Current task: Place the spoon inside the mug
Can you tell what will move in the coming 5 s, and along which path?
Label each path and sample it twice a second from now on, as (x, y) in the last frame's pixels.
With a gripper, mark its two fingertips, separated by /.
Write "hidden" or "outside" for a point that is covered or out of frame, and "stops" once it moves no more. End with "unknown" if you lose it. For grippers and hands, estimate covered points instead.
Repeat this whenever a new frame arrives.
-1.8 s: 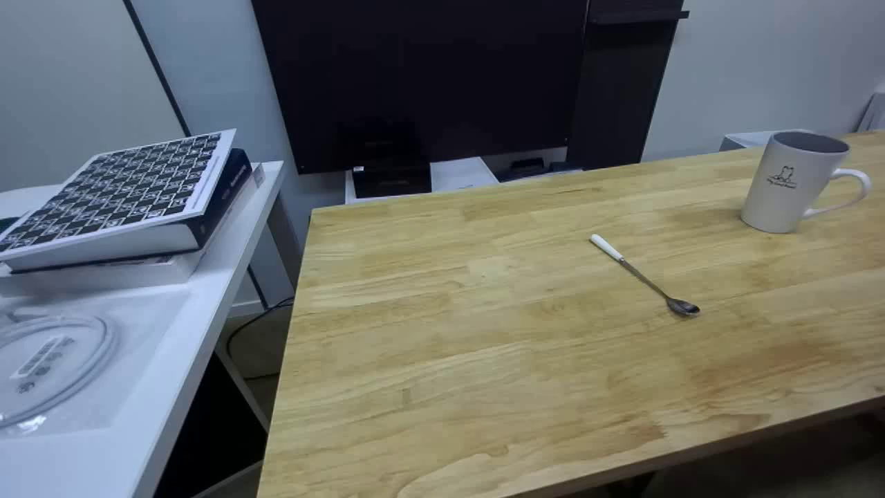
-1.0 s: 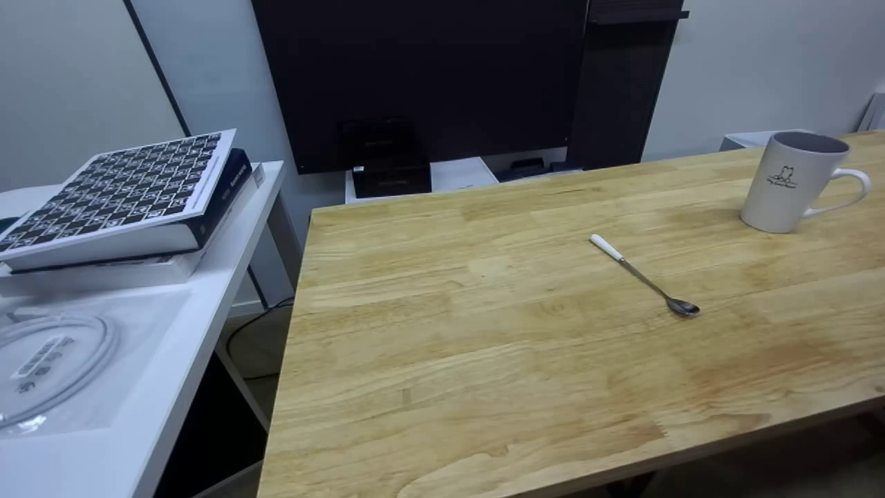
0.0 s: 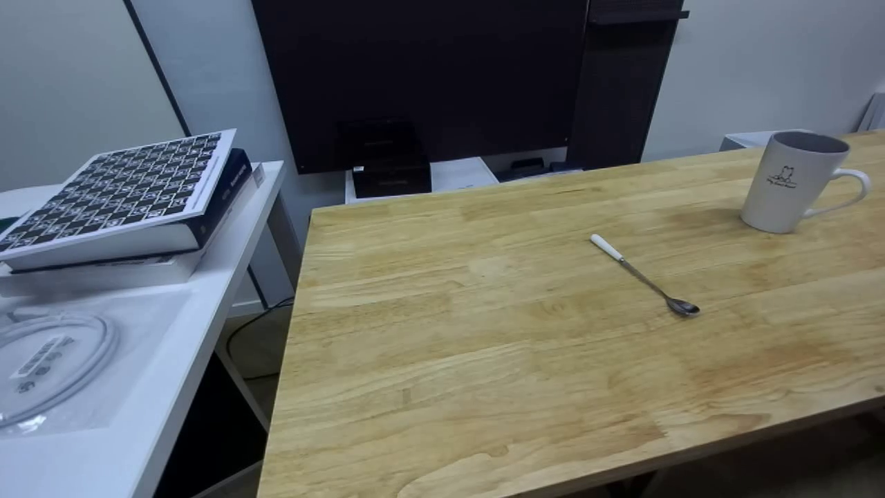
metal spoon with white handle: (644, 275) (644, 275) (644, 275) (644, 275) (644, 275) (644, 275) (644, 275) (645, 276) (646, 276) (649, 277) (668, 247)
black robot gripper: outside outside outside (677, 62)/(733, 51) (640, 130)/(693, 116) (591, 188)/(641, 174) (579, 219)/(628, 205) (584, 230)/(630, 216) (590, 244)/(625, 233) (601, 249)/(617, 243) (620, 222)/(631, 219)

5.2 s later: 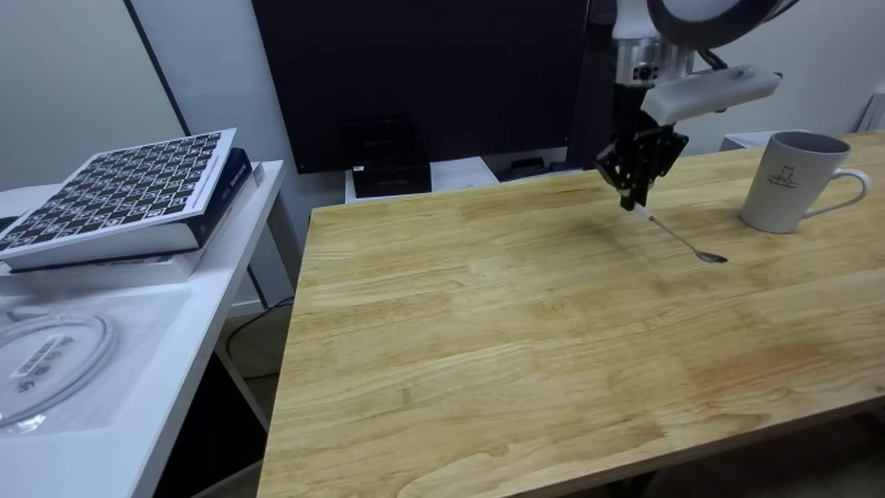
metal spoon with white handle: (678, 232) (709, 108) (743, 29) (739, 59) (772, 47) (825, 49) (842, 63) (832, 80) (819, 98) (797, 111) (789, 121)
black robot gripper: (628, 209)/(639, 206) (656, 88)/(667, 83) (690, 10)/(701, 6) (697, 21)/(709, 16) (739, 3)/(751, 3) (793, 4)/(807, 0) (810, 17)/(824, 12) (805, 33)/(818, 28) (798, 48)/(810, 44) (781, 58)/(793, 55) (769, 68)/(788, 63)

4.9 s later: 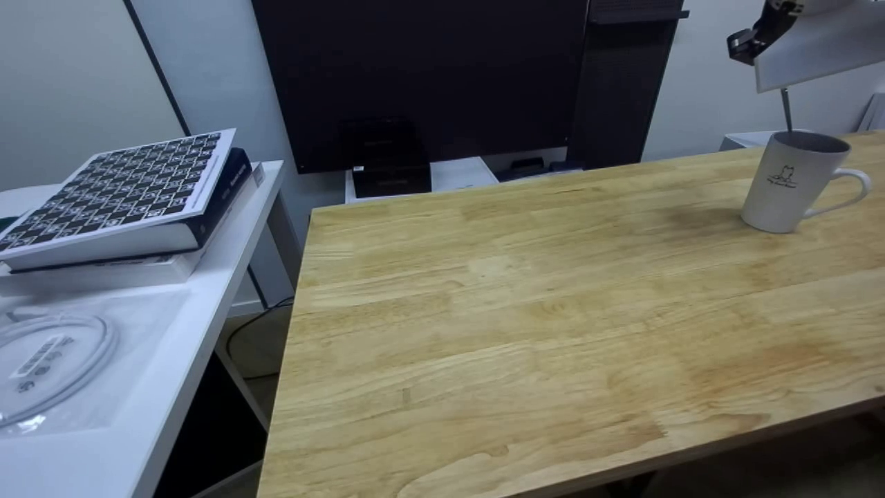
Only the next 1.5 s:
metal spoon with white handle: (788, 118) (795, 143) (798, 158) (795, 159)
black robot gripper: (772, 65)/(785, 62) (753, 89)/(808, 71) (715, 100)/(793, 70) (669, 93)/(745, 59)

